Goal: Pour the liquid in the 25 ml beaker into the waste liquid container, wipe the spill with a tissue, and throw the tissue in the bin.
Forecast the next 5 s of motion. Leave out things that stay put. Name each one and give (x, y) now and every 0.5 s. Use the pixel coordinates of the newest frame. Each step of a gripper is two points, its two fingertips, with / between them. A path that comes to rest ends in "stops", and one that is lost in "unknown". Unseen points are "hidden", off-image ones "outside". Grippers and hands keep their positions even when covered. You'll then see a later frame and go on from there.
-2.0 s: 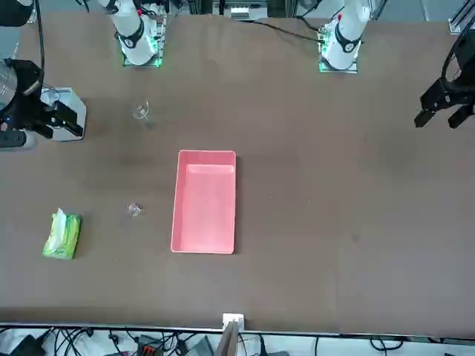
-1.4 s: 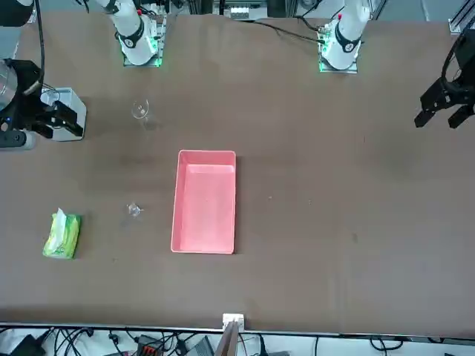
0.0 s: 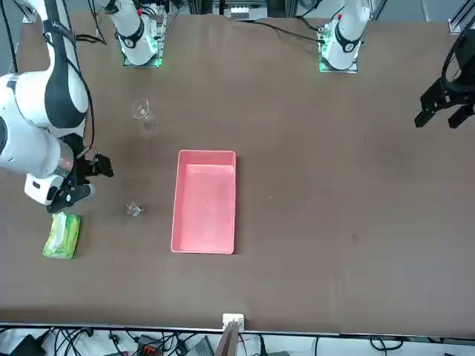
left gripper: (112, 174)/(87, 185) (111, 179)/(93, 201) (107, 177)/(94, 205) (114, 175)/(106, 203) (119, 177)/(114, 203) (121, 182)/(117, 208) (120, 189)/(116, 214) (124, 193)/(119, 219) (128, 196)/(123, 221) (130, 198)/(125, 223) (132, 200)/(128, 225)

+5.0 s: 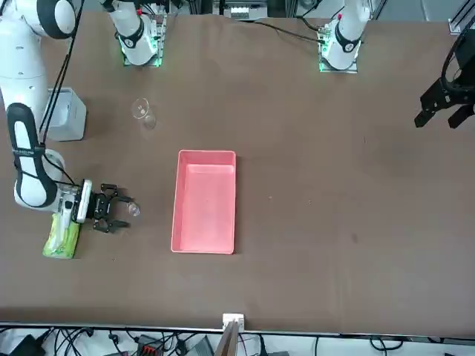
left gripper: (132, 200)/(128, 225) (133, 200)/(129, 226) (135, 201)/(130, 226) (135, 201)/(131, 226) (136, 201)/(133, 226) (139, 200)/(135, 226) (140, 200)/(137, 225) (141, 202)/(138, 224) (141, 205)/(139, 222) (141, 208)/(138, 224) (139, 211)/(136, 227)

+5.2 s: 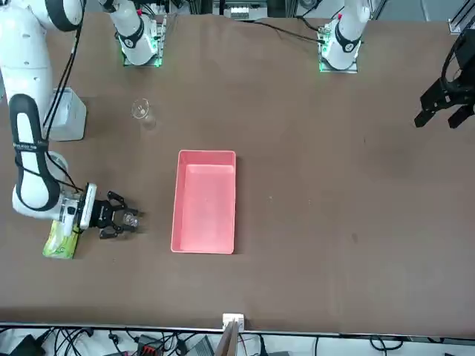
small glass beaker: (130, 220) (127, 220) (137, 216) (153, 211) (160, 210) hidden hidden hidden hidden (156, 193) (157, 192)
left gripper: (138, 212)/(135, 228) (135, 212)/(132, 230) (144, 208)/(141, 226) (160, 203)/(157, 222) (165, 199)/(162, 219) (161, 194)/(158, 215) (158, 190)/(155, 212) (157, 187)/(156, 208) (157, 185)/(160, 205) (159, 183)/(162, 204) (160, 182)/(165, 202)

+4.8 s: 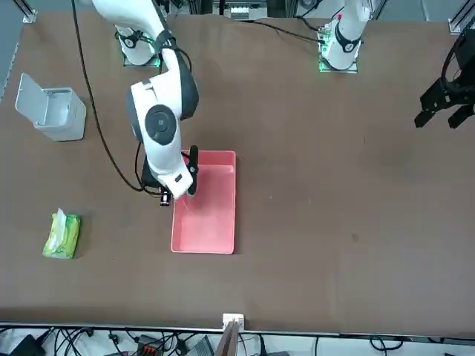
small glass beaker: (156, 193) (157, 191) (160, 190) (169, 184) (182, 179) (184, 178) (184, 178) (183, 180) (172, 187) (161, 192) hidden
left gripper: (160, 183)/(163, 203) (161, 182)/(167, 201) (163, 181)/(170, 201) (171, 176)/(176, 195) (185, 171)/(185, 189) (187, 171)/(187, 189) (187, 171)/(187, 188) (186, 173)/(185, 191) (174, 179)/(176, 198) (158, 188)/(160, 208) (148, 196)/(144, 215)

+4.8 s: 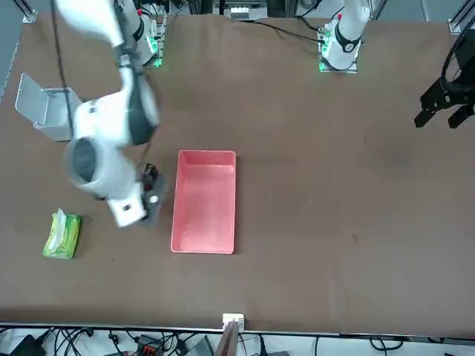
small glass beaker: hidden (134, 208) (130, 205) (126, 207) stops
left gripper: (154, 193)/(151, 213) (142, 199)/(137, 218) (137, 196)/(136, 214) (133, 198)/(132, 215) (129, 200)/(128, 216) (128, 201)/(127, 217) (130, 201)/(129, 217) (130, 200)/(129, 218) (130, 198)/(128, 220) (128, 196)/(127, 221) (119, 194)/(117, 220)

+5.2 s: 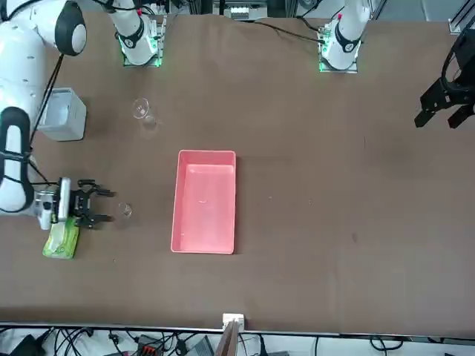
left gripper: (112, 193)/(109, 218) (86, 191)/(82, 218) (77, 200)/(66, 227) (70, 214)/(53, 237) (68, 226)/(47, 244) (70, 228)/(48, 243) (67, 227)/(46, 241) (65, 226)/(46, 239) (64, 225)/(46, 237) (63, 225)/(50, 233) (61, 225)/(53, 230)

